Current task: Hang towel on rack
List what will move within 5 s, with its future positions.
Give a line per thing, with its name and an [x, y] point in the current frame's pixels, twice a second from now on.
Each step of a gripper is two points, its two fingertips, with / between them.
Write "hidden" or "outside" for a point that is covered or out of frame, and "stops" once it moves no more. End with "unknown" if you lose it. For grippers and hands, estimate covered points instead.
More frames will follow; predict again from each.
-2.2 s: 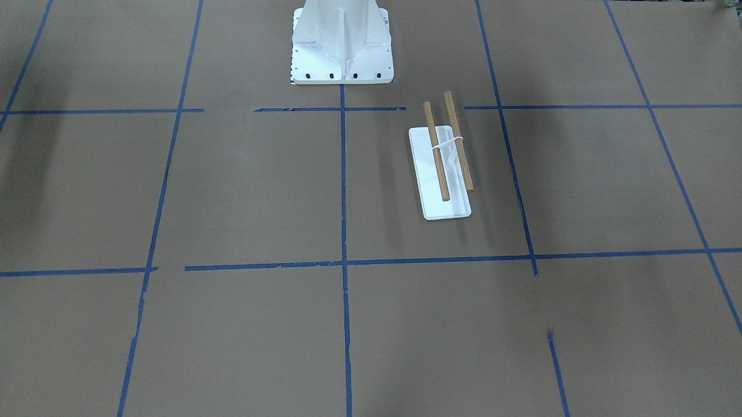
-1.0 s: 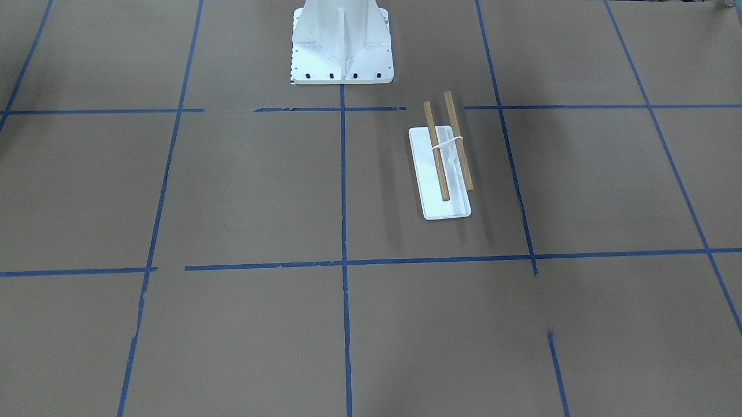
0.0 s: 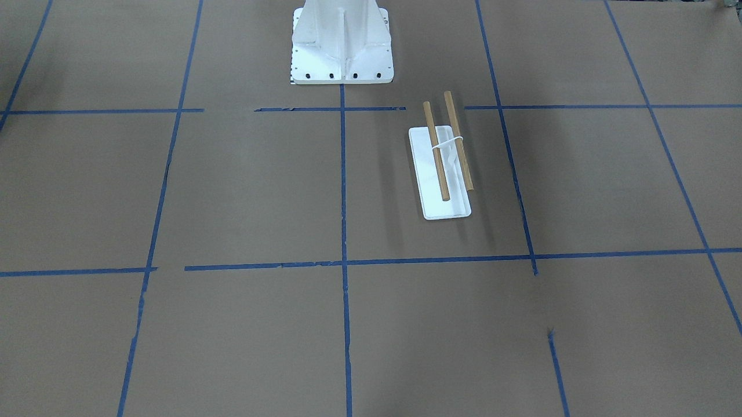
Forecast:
purple towel: hidden hidden hidden hidden hidden hidden hidden [7, 220] [78, 211] [149, 203] [211, 182]
robot's left gripper: outside outside outside outside outside outside outside outside/[691, 168] [623, 198]/[576, 187] [479, 178]/[446, 184] [419, 174]/[395, 186]
robot's right gripper: outside outside outside outside outside outside outside outside outside [127, 158]/[127, 158] [255, 134]/[255, 134]

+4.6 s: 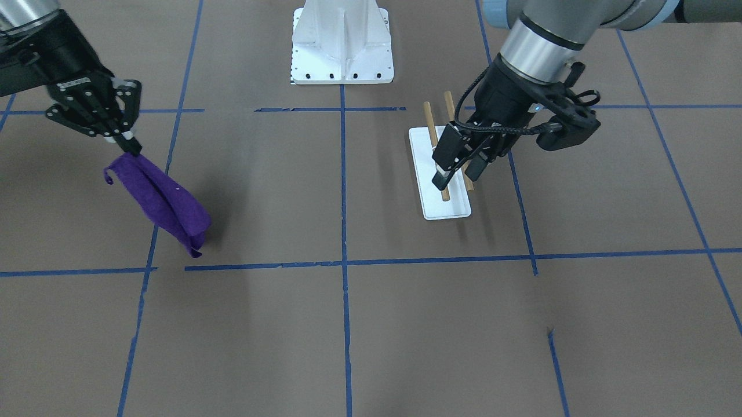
purple towel: [161, 202] [221, 178] [282, 154] [316, 140] [324, 135] [330, 131] [329, 133] [343, 141] [366, 155] [392, 168] [431, 177]
robot's left gripper: [464, 178]/[434, 186] [415, 173]/[391, 184] [390, 158]/[366, 170] [371, 145]/[346, 155] [364, 143]/[338, 152] [362, 142]/[336, 151] [351, 145]/[348, 146] [349, 145]/[349, 145] [361, 143]/[360, 143] [428, 143]/[427, 143] [505, 161]/[504, 161]
robot's right gripper: [152, 157]/[152, 157] [266, 128]/[266, 128] [304, 98]/[304, 98] [323, 84]/[323, 84] [328, 79]/[328, 80] [330, 76]/[330, 76] [330, 76]/[330, 76] [330, 78]/[329, 79] [322, 64]/[288, 94] [242, 139]/[196, 167] [101, 179]/[45, 207]

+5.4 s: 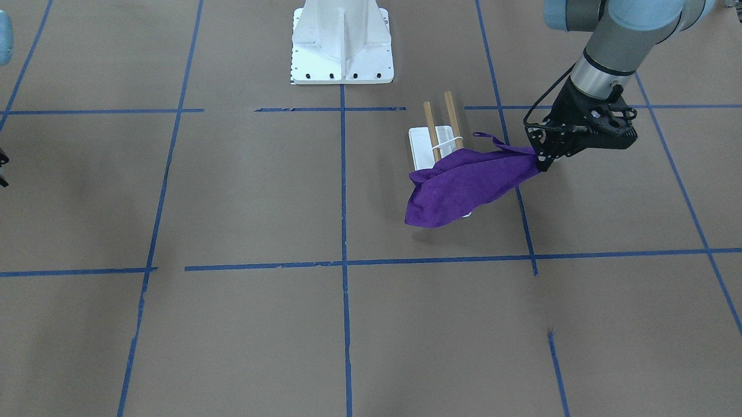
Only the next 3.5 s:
purple towel: [464, 185] [454, 189] [448, 191] stops
robot's left gripper: [540, 168]/[539, 168] [555, 170]/[532, 168] [661, 179]/[607, 170] outside outside outside stops
robot's right gripper: [13, 187]/outside outside outside outside stops

